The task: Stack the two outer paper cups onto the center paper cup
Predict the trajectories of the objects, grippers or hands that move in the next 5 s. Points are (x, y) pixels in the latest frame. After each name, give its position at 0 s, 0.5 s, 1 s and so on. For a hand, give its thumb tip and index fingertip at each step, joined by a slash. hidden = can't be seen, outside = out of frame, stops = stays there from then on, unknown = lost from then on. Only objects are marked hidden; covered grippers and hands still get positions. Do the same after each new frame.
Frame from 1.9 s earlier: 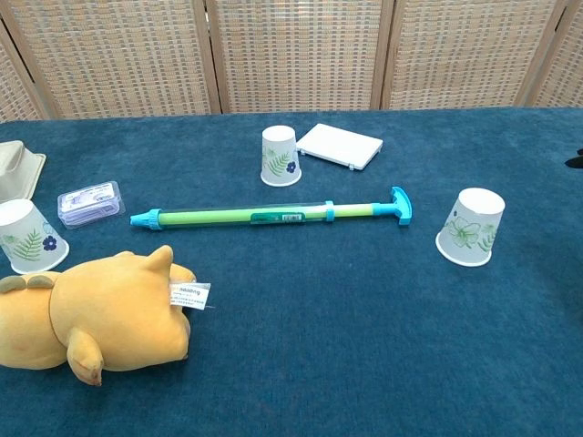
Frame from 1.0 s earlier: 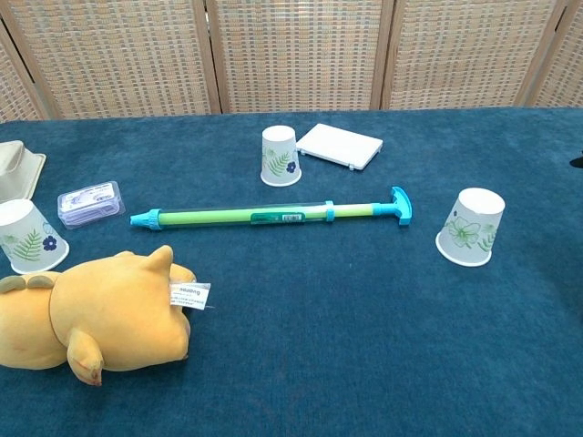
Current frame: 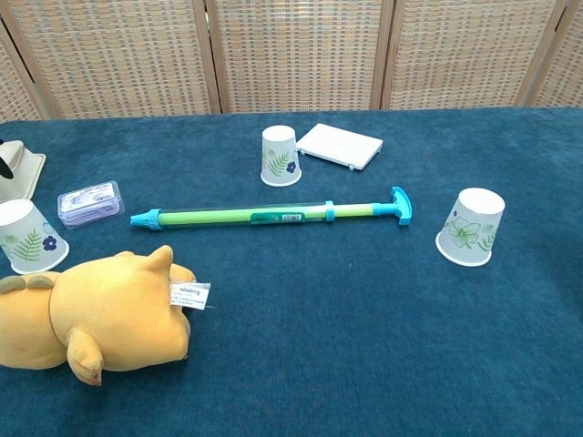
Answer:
white floral paper cup: (29, 237) (30, 236) (49, 215) (137, 127) (212, 111) (259, 105) (272, 110) (282, 131) (280, 147) stops
left robot hand: (0, 235)/(12, 178) (5, 254)/(29, 200) (34, 227)/(49, 179) (125, 139)/(137, 88) (204, 122)/(215, 74) (255, 117)/(263, 70) (269, 120)/(276, 76) (275, 140)/(291, 77) (272, 143)/(290, 76) (139, 172)/(154, 82) (0, 217)/(12, 124)

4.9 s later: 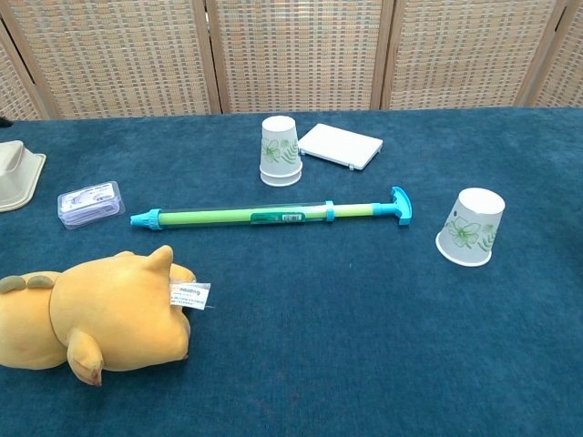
white floral paper cup: (470, 228) (470, 228) (470, 228) (471, 229) (472, 227) (455, 193) (399, 137) (337, 108) (292, 96) (279, 101) (278, 114)
right robot hand: outside (525, 201)/(490, 137) (499, 232)/(462, 171) (481, 243)/(453, 196) (475, 239)/(456, 203) (457, 205)/(442, 170) (400, 150)/(386, 114) (337, 119)/(322, 84) (290, 107)/(277, 73) (276, 110)/(265, 78) (282, 117)/(266, 78)

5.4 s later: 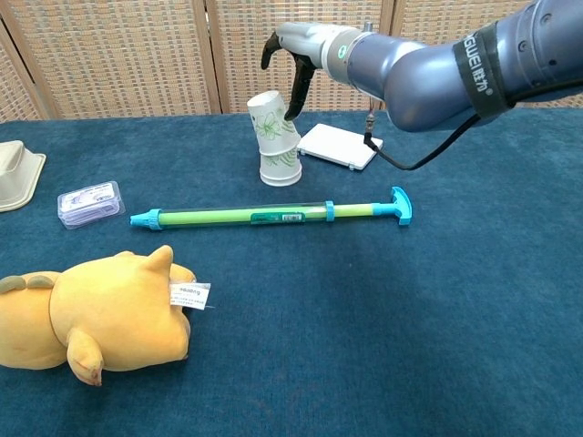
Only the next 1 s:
white floral paper cup: (273, 123) (280, 145) (280, 145)
right robot hand: (287, 118)/(264, 68) (313, 115)/(287, 58) (492, 193)/(456, 99)

